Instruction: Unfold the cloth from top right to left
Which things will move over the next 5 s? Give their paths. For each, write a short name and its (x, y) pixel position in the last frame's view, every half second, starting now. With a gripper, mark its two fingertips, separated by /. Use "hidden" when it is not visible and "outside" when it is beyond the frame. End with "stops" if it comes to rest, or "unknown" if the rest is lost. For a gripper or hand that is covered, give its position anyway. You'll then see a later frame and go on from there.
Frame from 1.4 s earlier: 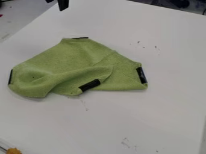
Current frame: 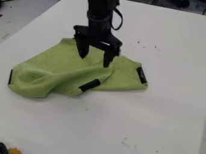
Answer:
green cloth with black tape: (75, 69) (75, 69) (75, 69) (75, 69) (75, 69) (75, 69) (76, 69) (79, 72) (79, 82) (77, 88) (75, 91)
black robot gripper: (83, 58)/(106, 67) (88, 80)/(110, 87) (93, 88)/(104, 92) (88, 82)/(107, 87) (86, 83)/(107, 88) (90, 81)/(100, 84) (93, 74)/(99, 75) (99, 83)/(103, 83) (95, 113)/(100, 113) (87, 127)/(93, 128) (77, 130)/(99, 134)

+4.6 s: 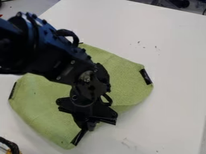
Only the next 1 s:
green cloth with black tape: (77, 90) (75, 91) (76, 96)
black robot gripper: (85, 130)/(91, 131) (76, 130)/(101, 135) (70, 140)/(101, 146)

